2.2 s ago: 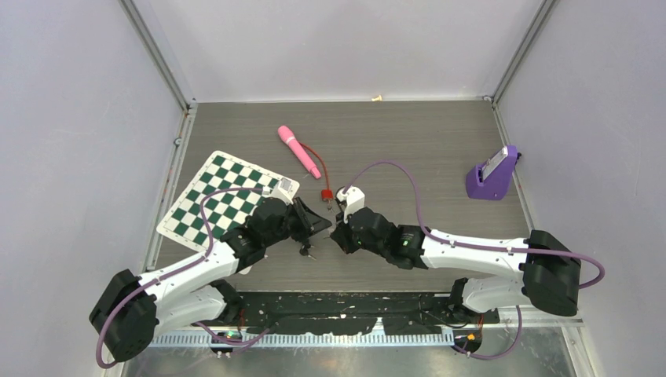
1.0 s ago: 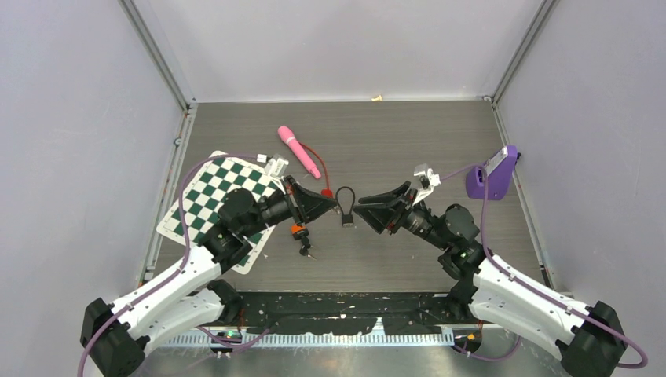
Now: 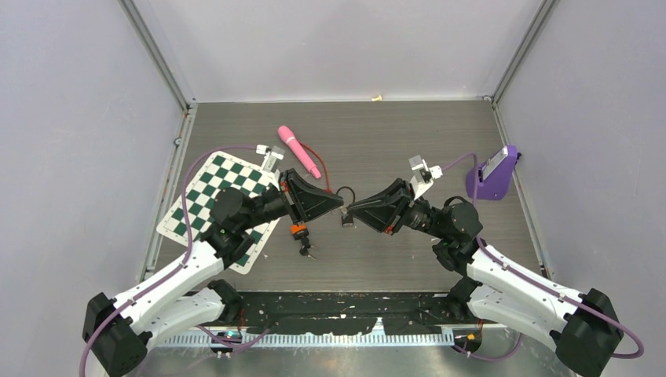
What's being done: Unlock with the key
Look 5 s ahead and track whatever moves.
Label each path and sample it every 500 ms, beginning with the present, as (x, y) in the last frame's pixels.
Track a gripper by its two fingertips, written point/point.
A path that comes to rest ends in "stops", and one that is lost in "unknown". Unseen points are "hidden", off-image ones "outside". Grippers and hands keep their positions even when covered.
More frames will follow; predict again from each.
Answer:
black cable padlock: (346, 206) (346, 206) (346, 206) (346, 206) (346, 206) (346, 206) (345, 207) (343, 208) (338, 212) (329, 207) (332, 204)
small silver keys: (344, 209) (344, 210) (344, 211) (347, 212) (362, 212) (382, 210) (384, 213) (380, 218) (375, 223) (358, 228) (350, 226)
robot's left gripper: (342, 198)/(342, 199) (344, 199)/(344, 200) (346, 200)/(346, 200) (341, 190)/(346, 198) (313, 196)/(334, 191) (329, 215)/(352, 210) (334, 214)/(354, 211) (338, 214)/(348, 213) (337, 216)/(343, 214) (332, 215)/(337, 210) (337, 213)/(341, 207)
robot's right gripper: (349, 209)/(349, 205) (348, 210)/(348, 208) (347, 210)/(347, 210) (351, 208)/(351, 208) (362, 221)/(362, 221) (386, 213)/(386, 213) (387, 217)/(387, 217) (384, 220)/(384, 220) (379, 225)/(379, 225) (363, 233)/(363, 233) (354, 229)/(354, 229)

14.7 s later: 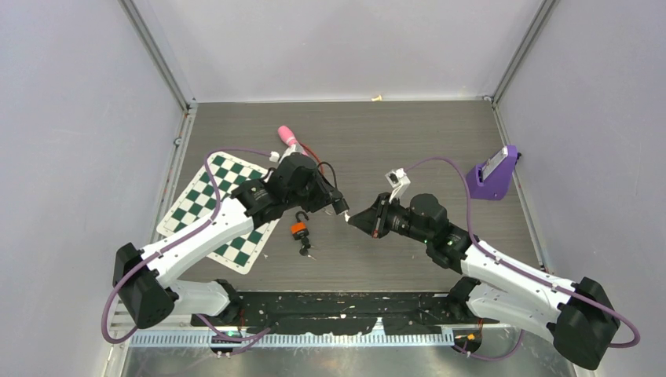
black cable padlock: (331, 187) (330, 187) (327, 187) (320, 187) (318, 186) (317, 186) (307, 182) (304, 181) (306, 181) (310, 181) (312, 181)
small silver keys: (347, 217) (347, 215) (346, 212) (339, 209) (336, 209) (335, 210) (336, 210) (334, 209) (331, 206) stops
robot's left gripper: (335, 200)/(340, 196) (334, 199)/(339, 195) (331, 198)/(335, 193) (324, 195)/(327, 189) (322, 197)/(326, 192) (322, 196)/(326, 191) (317, 196)/(320, 190) (303, 188)/(306, 182) (311, 190)/(313, 184) (315, 191)/(318, 185) (317, 191)/(319, 185)
robot's right gripper: (350, 218)/(351, 218) (351, 216)/(351, 216) (350, 212)/(350, 212) (344, 209)/(344, 209) (342, 213)/(342, 213) (341, 210)/(341, 210) (340, 210)/(340, 210) (341, 208)/(341, 208) (336, 207)/(336, 207) stops

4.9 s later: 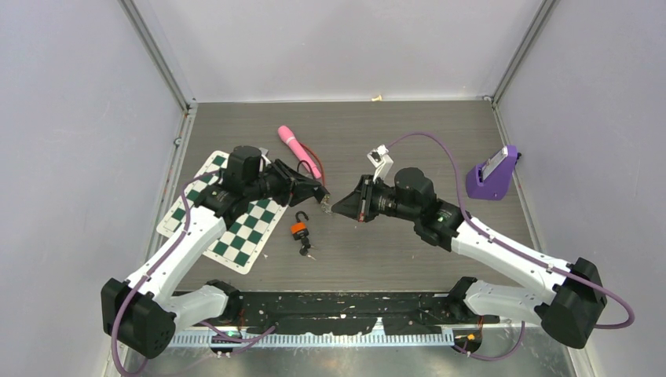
black cable padlock: (312, 181) (313, 181) (313, 181) (313, 182) (313, 180) (314, 179) (315, 178) (316, 179) (317, 181) (333, 191) (372, 220)
small silver keys: (328, 205) (329, 204) (330, 202) (328, 203) (330, 202) (332, 202) (333, 203) (336, 204) (336, 206) (338, 193) (366, 205)
robot's left gripper: (317, 191)/(319, 184) (318, 191)/(320, 184) (318, 190)/(320, 184) (318, 191)/(321, 184) (319, 190)/(322, 184) (318, 189)/(322, 184) (321, 190)/(326, 186) (323, 190)/(328, 186) (322, 193)/(327, 190) (324, 205)/(342, 197) (313, 207)/(332, 201)
robot's right gripper: (334, 207)/(334, 207) (338, 202)/(338, 202) (337, 202)/(337, 202) (333, 203)/(333, 203) (335, 202)/(335, 202) (335, 201)/(335, 201) (338, 203)/(338, 203) (341, 202)/(341, 202) (338, 204)/(338, 204) (343, 184)/(343, 184) (342, 179)/(342, 179)

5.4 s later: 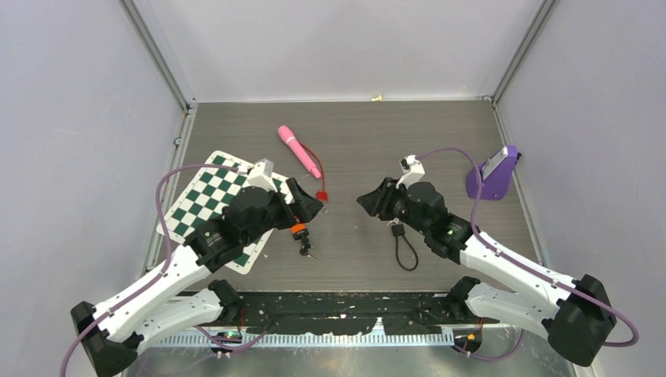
black cable padlock: (404, 246) (395, 240) (387, 235) (382, 231) (382, 229) (382, 228) (373, 223) (357, 216) (336, 207) (329, 203) (328, 201)
small silver keys: (393, 222) (400, 229) (406, 235) (409, 240) (407, 242) (404, 245) hidden hidden hidden hidden hidden
robot's left gripper: (296, 209)/(321, 202) (294, 223)/(321, 220) (288, 225)/(315, 222) (280, 228)/(306, 223) (284, 229)/(309, 225) (285, 229)/(310, 226) (288, 231)/(312, 227) (300, 234)/(321, 228) (324, 222)/(337, 213) (335, 222)/(343, 215) (339, 218)/(342, 216)
robot's right gripper: (359, 200)/(366, 200) (394, 239)/(422, 243) (352, 255)/(379, 255) (343, 223)/(368, 214) (383, 235)/(408, 225) (380, 246)/(402, 238) (380, 249)/(397, 241) (373, 245)/(382, 239) (344, 231)/(353, 224) (337, 230)/(346, 223) (338, 229)/(347, 222)

